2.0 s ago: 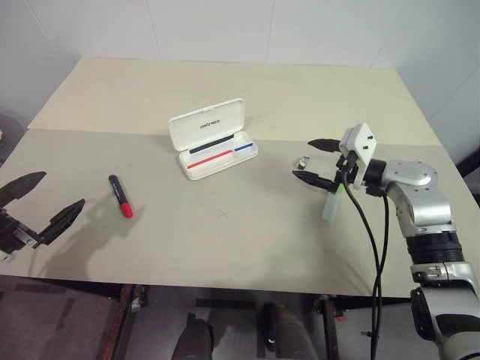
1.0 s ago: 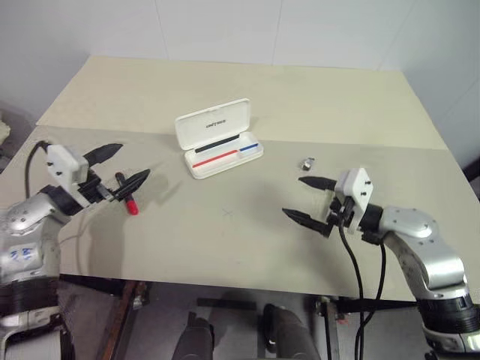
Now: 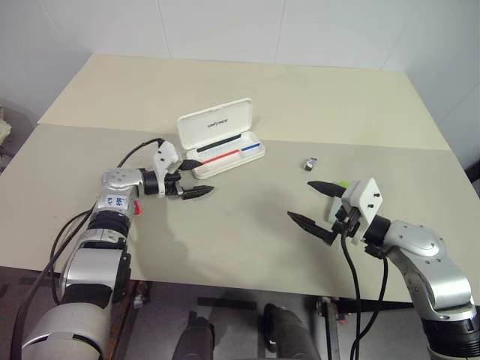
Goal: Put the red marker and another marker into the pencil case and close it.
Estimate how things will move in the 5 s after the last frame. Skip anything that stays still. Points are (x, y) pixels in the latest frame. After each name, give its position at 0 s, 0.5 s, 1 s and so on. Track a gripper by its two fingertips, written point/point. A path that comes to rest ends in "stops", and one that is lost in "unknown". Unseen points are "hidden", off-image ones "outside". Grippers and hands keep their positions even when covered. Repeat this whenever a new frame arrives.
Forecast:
white pencil case: (220, 140) (214, 133) (212, 130) (215, 133) (217, 144) (224, 179) (231, 186) (235, 190) stops
left gripper: (203, 164)/(215, 187) (200, 163)/(213, 186) (199, 161)/(212, 184) (200, 161)/(209, 177) (199, 169)/(205, 187) (198, 196)/(198, 216) (204, 200)/(203, 224) (214, 200)/(210, 231) (199, 190)/(203, 220) (142, 164)/(170, 179) (83, 174)/(130, 177)
right gripper: (307, 183)/(287, 212) (308, 181)/(288, 209) (309, 178)/(289, 207) (308, 178)/(288, 206) (308, 177)/(288, 206) (312, 179)/(292, 209) (314, 180)/(294, 209) (314, 180)/(294, 209) (309, 180)/(292, 212) (296, 182)/(285, 222) (292, 176)/(286, 220)

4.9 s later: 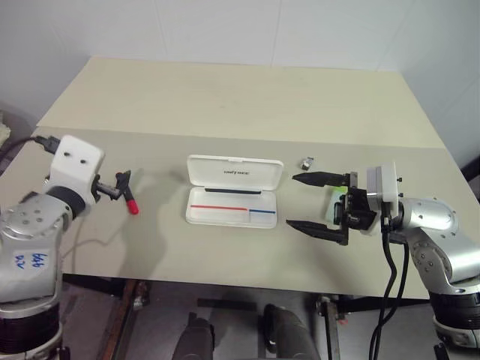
black marker with red cap: (127, 193) (127, 193) (128, 187) (134, 157) (139, 127) (200, 153) (229, 187) (234, 198) stops
left gripper: (84, 168)/(131, 170) (84, 194)/(130, 196) (99, 190)/(137, 187) (115, 159)/(141, 161) (132, 128)/(145, 134) (196, 149)/(201, 161) (222, 183)/(225, 193) (236, 182)/(237, 205) (247, 175)/(247, 214) (230, 164)/(245, 211) (178, 180)/(192, 223)
right gripper: (292, 177)/(286, 221) (292, 173)/(284, 215) (288, 171)/(279, 212) (288, 168)/(278, 208) (288, 165)/(276, 204) (287, 163)/(275, 202) (289, 165)/(276, 203) (289, 165)/(276, 203) (289, 167)/(276, 204) (310, 169)/(289, 196) (334, 181)/(305, 194)

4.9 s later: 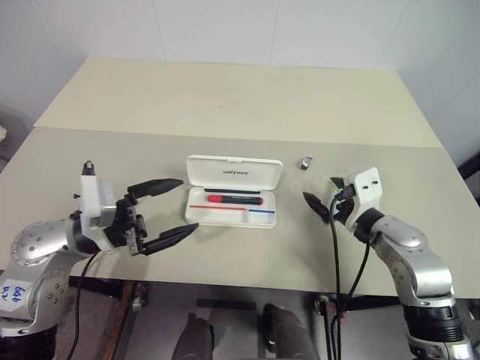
white pencil case: (233, 191) (233, 191) (233, 191) (230, 192) (224, 193) stops
black marker with red cap: (235, 200) (235, 200) (235, 200) (232, 200) (227, 201) stops
translucent marker with green cap: (335, 201) (333, 200) (330, 194) (316, 159) (278, 145) (240, 208) (209, 214) (196, 211) (199, 216) (202, 219) (205, 219)
small eraser in dark sleeve: (305, 163) (305, 163) (305, 163) (302, 162) (298, 161) stops
left gripper: (184, 182)/(199, 224) (155, 175)/(164, 219) (144, 179)/(151, 223) (137, 183)/(140, 226) (119, 186)/(125, 229) (84, 188)/(95, 227) (70, 187)/(77, 225) (85, 197)/(87, 238) (93, 200)/(92, 243) (102, 196)/(100, 242) (113, 189)/(110, 239)
right gripper: (330, 178)/(303, 193) (349, 194)/(314, 201) (342, 190)/(320, 198) (324, 158)/(309, 167) (286, 144)/(274, 156) (247, 201)/(243, 219) (214, 206)/(212, 223) (203, 203)/(199, 220) (201, 204)/(200, 222) (214, 201)/(215, 227) (236, 194)/(238, 232)

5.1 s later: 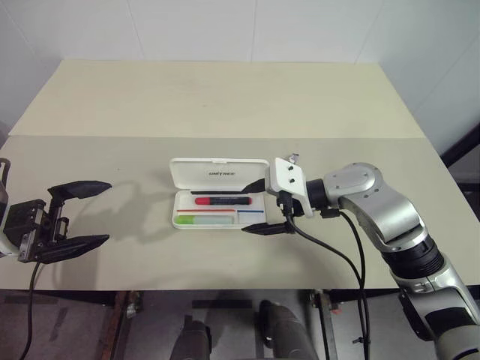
small eraser in dark sleeve: (294, 160) (294, 160) (294, 160) (290, 160) (287, 159) (284, 159) (281, 159) (284, 129) (281, 103) (265, 185) (250, 208)
left gripper: (112, 185)/(109, 236) (113, 162)/(116, 212) (119, 139)/(123, 188) (119, 129)/(119, 174) (116, 130)/(114, 171) (118, 131)/(116, 172) (120, 132)/(119, 173) (127, 140)/(124, 184) (134, 152)/(129, 200) (143, 172)/(136, 219) (138, 185)/(135, 231)
right gripper: (241, 191)/(241, 229) (277, 169)/(272, 206) (297, 153)/(282, 181) (305, 148)/(282, 166) (302, 150)/(280, 166) (293, 152)/(277, 164) (284, 154)/(273, 162) (283, 124)/(274, 132) (275, 97)/(269, 106) (257, 180)/(254, 190) (242, 204)/(239, 213)

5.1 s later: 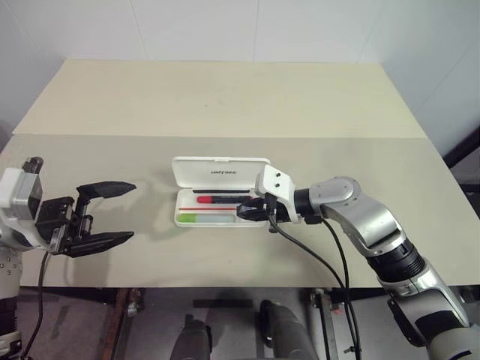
white pencil case: (221, 192) (221, 192) (222, 192) (224, 192) (226, 191) (226, 191) (226, 191) (227, 193) (228, 202) (229, 207) (227, 208)
small eraser in dark sleeve: (247, 210) (251, 214) (252, 215) (254, 215) (255, 215) (255, 215) (257, 215) (257, 215) (259, 215) hidden hidden
left gripper: (137, 187)/(134, 233) (135, 186)/(134, 234) (132, 174)/(132, 210) (128, 160)/(129, 180) (124, 146)/(126, 149) (147, 142)/(148, 146) (171, 142)/(173, 145) (192, 148)/(193, 151) (210, 171)/(211, 174) (217, 191)/(217, 194) (217, 198)/(217, 201)
right gripper: (239, 205)/(236, 214) (239, 200)/(238, 220) (252, 191)/(248, 222) (268, 182)/(261, 215) (283, 173)/(274, 208) (299, 178)/(286, 213) (313, 179)/(297, 214) (325, 185)/(308, 222) (339, 182)/(322, 219) (343, 180)/(325, 214) (337, 181)/(317, 214)

